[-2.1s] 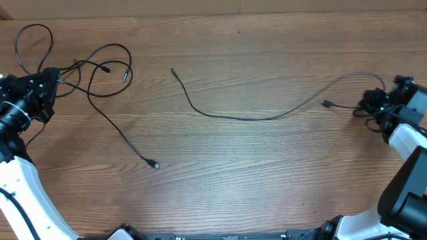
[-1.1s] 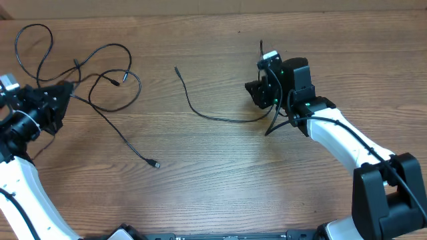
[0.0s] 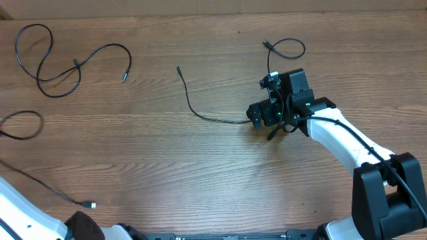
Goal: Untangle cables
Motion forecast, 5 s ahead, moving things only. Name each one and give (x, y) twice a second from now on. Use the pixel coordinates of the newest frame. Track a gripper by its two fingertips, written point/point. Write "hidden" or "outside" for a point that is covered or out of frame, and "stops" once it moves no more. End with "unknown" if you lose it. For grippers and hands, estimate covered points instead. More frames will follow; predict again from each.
black cable with silver USB plug: (20, 152) (61, 161) (75, 165) (76, 160) (77, 155) (79, 151) (70, 157) (53, 148) (54, 152) stops
robot's left gripper: outside (25, 152)/(25, 152) (58, 166)/(58, 165) (62, 175)/(62, 156) (41, 170)/(57, 147) (60, 174)/(72, 165) (48, 176)/(48, 176) (24, 162)/(24, 162) (31, 192)/(50, 176) (23, 191)/(42, 175) (34, 185)/(43, 176)

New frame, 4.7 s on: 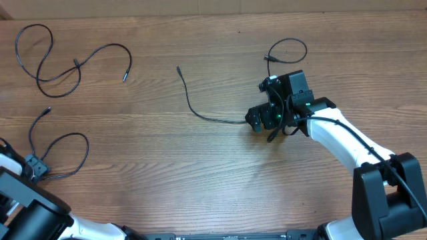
black cable with silver USB plug: (53, 154) (51, 155) (31, 163) (14, 157) (17, 149) (32, 139) (19, 119) (5, 100) (14, 84) (26, 121) (39, 123)
robot's left gripper: (25, 189)/(43, 173) (33, 183)/(34, 182) outside outside outside outside outside outside outside outside outside

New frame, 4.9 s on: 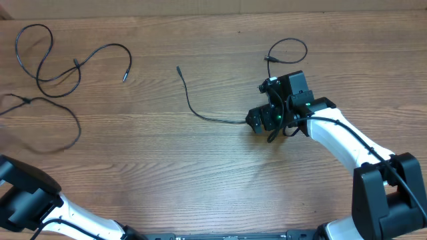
black cable with silver USB plug: (39, 122) (40, 125) (40, 129) (41, 132) stops
robot's left gripper: outside outside (4, 112)/(35, 88) (39, 106)/(79, 102) (99, 129)/(137, 142) (118, 154)/(144, 144) (127, 160)/(146, 140) (156, 136)/(179, 125) (195, 125)/(225, 117) (186, 125)/(217, 111) (204, 128)/(227, 111)
robot's right gripper: (248, 120)/(274, 110) (248, 120)/(274, 110) (248, 120)/(274, 110) (243, 122)/(267, 112) (231, 130)/(248, 121) (245, 107)/(272, 103) (262, 98)/(289, 103) (270, 91)/(299, 102) (322, 80)/(347, 103) stops

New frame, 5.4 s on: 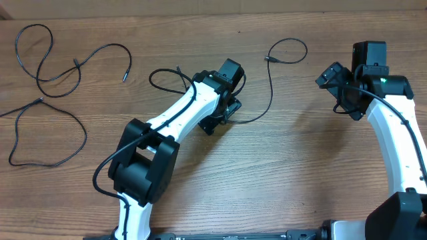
thin black USB cable: (251, 87) (251, 87) (251, 87) (191, 84) (140, 83) (101, 85) (98, 79) (94, 73) (100, 69) (133, 81) (142, 97)
robot's left gripper: (211, 128)/(229, 110) (211, 129)/(224, 114) (212, 125)/(217, 120) (138, 119)/(138, 119) outside (27, 55)/(27, 55) outside outside (50, 32)/(50, 31) (114, 52)/(114, 52) (149, 86)/(149, 86)

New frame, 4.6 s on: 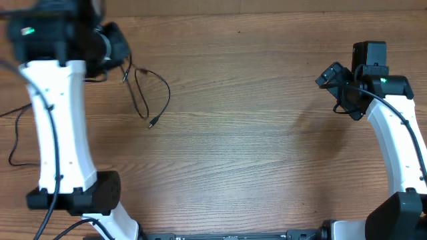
thin black USB cable: (137, 85) (143, 100) (147, 113) (144, 116) (141, 119) stops
robot's left gripper: (122, 59)/(123, 59) (151, 94)/(151, 94) (139, 112)/(169, 98) (122, 102)/(158, 87) (112, 142)/(151, 129) (102, 179)/(140, 161) (102, 180)/(140, 162) (102, 180)/(140, 162) (103, 180)/(141, 162) (87, 196)/(122, 174) (91, 183)/(123, 164)

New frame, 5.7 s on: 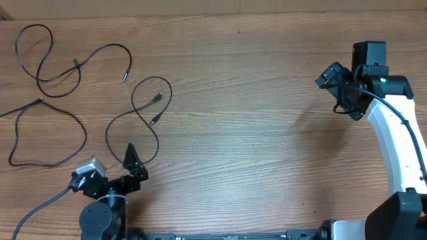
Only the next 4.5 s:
robot's left gripper: (97, 157)/(130, 144) (107, 140)/(143, 135) (112, 143)/(146, 138) stops
robot's right gripper: (323, 80)/(348, 103) (323, 80)/(348, 103) (323, 80)/(348, 103) (323, 80)/(348, 103) (323, 80)/(348, 103) (323, 81)/(348, 104) (329, 82)/(354, 107) (334, 121)/(359, 144) (347, 133)/(371, 151) (349, 134)/(371, 148)

